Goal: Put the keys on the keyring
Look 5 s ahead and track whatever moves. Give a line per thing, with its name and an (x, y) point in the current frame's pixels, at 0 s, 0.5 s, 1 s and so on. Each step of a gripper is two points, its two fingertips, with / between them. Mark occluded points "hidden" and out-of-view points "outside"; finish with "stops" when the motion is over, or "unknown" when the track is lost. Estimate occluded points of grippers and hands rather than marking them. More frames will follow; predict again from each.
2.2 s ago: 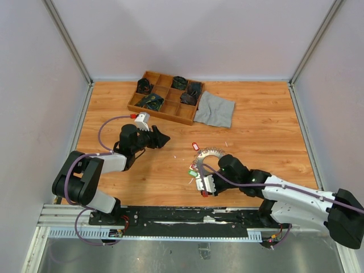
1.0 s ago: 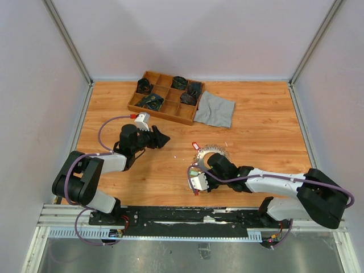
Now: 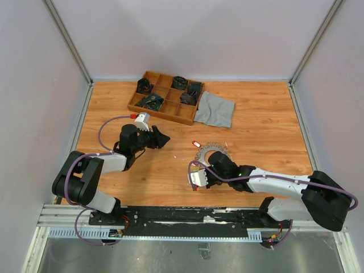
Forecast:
large metal keyring disc: (213, 158) (210, 159) (203, 163) (194, 165) (191, 163) (196, 165) (198, 164) (193, 165) (193, 166) (198, 169) (197, 168)
key with red tag: (197, 144) (196, 145) (193, 150) (191, 154) hidden hidden hidden hidden hidden hidden (184, 162)
key with green tag: (195, 171) (196, 172) (195, 167) (193, 161) hidden (201, 156) hidden hidden hidden (189, 164) (188, 162)
robot's left gripper: (162, 136)/(169, 137) (164, 137)/(171, 139) (172, 134)/(178, 139) (180, 140)/(183, 146) (185, 145)/(186, 150) (188, 148)/(188, 154) (192, 152)/(192, 158) (194, 154)/(194, 159) (194, 157)/(194, 157) (193, 157)/(193, 157) (195, 154)/(195, 154)
robot's right gripper: (204, 172)/(204, 172) (201, 168)/(201, 168) (199, 160)/(199, 160) (199, 152)/(200, 152) (199, 149)/(199, 148) (197, 152)/(197, 152) (196, 154)/(196, 153) (195, 154)/(195, 154) (194, 154)/(194, 154) (200, 160)/(202, 150) (212, 158)/(217, 149)

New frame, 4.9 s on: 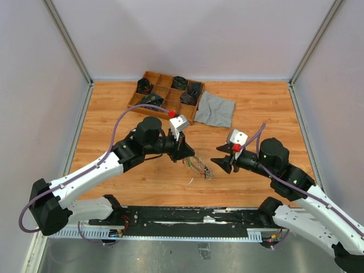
large metal keyring disc: (198, 166) (194, 181) (193, 180) (195, 182) (196, 186) (197, 186) (198, 179) (203, 178) (211, 169) (207, 174) (198, 170)
key with green tag: (188, 162) hidden (188, 173) (191, 174) hidden (193, 176) hidden (208, 166) hidden (208, 163) (201, 156)
key with black tag: hidden hidden hidden hidden hidden (192, 197) hidden (195, 187) (198, 182) (196, 185) (189, 182)
robot's left gripper: (195, 153)/(195, 153) (195, 171)/(195, 171) (193, 169)/(193, 169) (197, 170)/(197, 170) (198, 171)/(198, 171) (198, 172)/(198, 172) (198, 164)/(199, 170) (194, 142)/(200, 153) (187, 135)/(194, 144) (188, 133)/(195, 144) (191, 134)/(194, 148)
robot's right gripper: (211, 158)/(216, 149) (211, 173)/(213, 163) (206, 180)/(206, 169) (201, 176)/(201, 168) (200, 175)/(200, 168) (198, 174)/(198, 171) (199, 169)/(199, 169) (210, 166)/(210, 166) (213, 162)/(213, 161) (211, 163)/(211, 162) (203, 157)/(203, 156)

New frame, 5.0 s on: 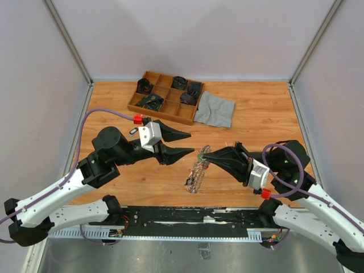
large metal keyring disc: (198, 169) (198, 165) (199, 161) (199, 160) (199, 162) (198, 163) (200, 165) (199, 164) (202, 165) (201, 178) (201, 187)
key with red tag: hidden hidden hidden hidden hidden hidden (192, 155) (182, 157) (190, 154) (198, 159) (204, 163)
key with green tag: (201, 156) hidden hidden hidden (198, 151) (198, 152) (194, 157) (191, 160) (198, 160) (188, 169) (180, 175)
key with black tag: (188, 182) (187, 176) (185, 171) (185, 168) (188, 172) (189, 173) (197, 180) hidden hidden hidden (187, 197)
robot's left gripper: (191, 135)/(194, 148) (191, 139)/(194, 150) (171, 125)/(177, 131) (135, 131)/(141, 129) (128, 140)/(134, 137) (129, 135)/(136, 131) (128, 135)/(133, 132) (130, 133)/(130, 133) (138, 133)/(138, 133) (127, 130)/(137, 124) (126, 133)/(134, 127)
robot's right gripper: (203, 156)/(203, 156) (201, 152)/(201, 151) (202, 150)/(202, 150) (197, 149)/(197, 149) (200, 151)/(200, 150) (199, 152)/(200, 150) (199, 152)/(199, 151) (199, 152)/(199, 151) (201, 152)/(202, 151) (203, 152)/(203, 150) (204, 151)/(205, 149)

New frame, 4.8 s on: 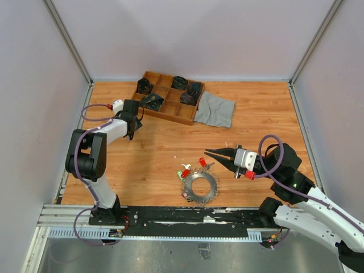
robot's left gripper: (126, 131)/(134, 125) (127, 135)/(133, 130) (126, 134)/(130, 130) (126, 133)/(126, 132) (137, 130)/(137, 130) (193, 130)/(193, 130) (216, 146)/(217, 146) (203, 138)/(212, 142) (167, 130)/(179, 132) (149, 133)/(161, 134) (148, 137)/(159, 138)
robot's right gripper: (204, 151)/(204, 150) (204, 151)/(205, 149) (204, 151)/(205, 149) (204, 151)/(205, 149) (208, 148)/(208, 145) (222, 131)/(225, 127) (231, 133)/(239, 126) (224, 144)/(235, 137) (209, 171)/(217, 164) (201, 185)/(204, 180) (201, 181)/(205, 178)

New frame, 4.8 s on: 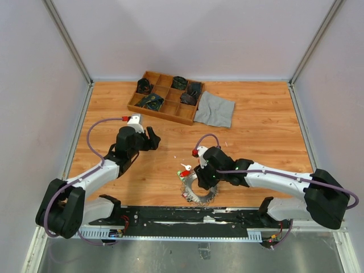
large metal keyring disc: (201, 187) (201, 187) (203, 178) (202, 172) (199, 174) stops
key with red tag: hidden (200, 161) hidden hidden (194, 152) (191, 154) (191, 154) hidden hidden hidden hidden
silver key with red tag: (185, 171) (185, 171) (186, 167) (184, 164) (179, 166) (177, 168) stops
key with black tag: (187, 197) (187, 197) (192, 194) (195, 191) (195, 194) (197, 198) stops
robot's right gripper: (199, 184)/(204, 180) (202, 183)/(206, 181) (204, 172)/(209, 170) (192, 166)/(196, 162) (188, 184)/(190, 181) (195, 174)/(199, 168) (191, 175)/(196, 171) (184, 182)/(186, 178) (182, 187)/(184, 182) (183, 186)/(184, 184) (185, 184)/(185, 184)

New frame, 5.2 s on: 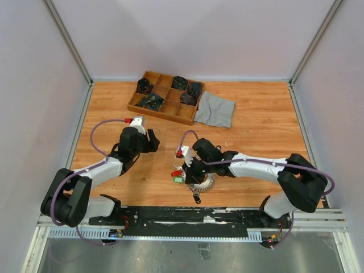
large metal keyring disc: (199, 177) (196, 171) (187, 168) (189, 169) (192, 169) (195, 170) (193, 170) (193, 169) (193, 169) (192, 170) (191, 171)
key with red tag: hidden (186, 155) (178, 160) hidden hidden hidden hidden hidden hidden hidden hidden
silver key with red tag: (176, 172) (184, 168) (180, 163) hidden hidden hidden hidden hidden hidden hidden hidden
key with black tag: (197, 198) (198, 191) (190, 187) (188, 185) (186, 183) (186, 181) (187, 181) (187, 181) (187, 181) (185, 181) (180, 183)
robot's left gripper: (147, 141)/(158, 141) (150, 141)/(160, 141) (157, 128)/(165, 131) (177, 141)/(178, 144) (182, 147)/(183, 150) (186, 150)/(186, 154) (187, 151)/(188, 157) (188, 150)/(189, 159) (187, 149)/(189, 160) (189, 150)/(190, 159) (191, 154)/(191, 156)
robot's right gripper: (185, 182)/(186, 182) (188, 173)/(188, 173) (191, 162)/(191, 162) (194, 157)/(194, 157) (195, 160)/(195, 159) (194, 157)/(194, 157) (194, 156)/(194, 156) stops

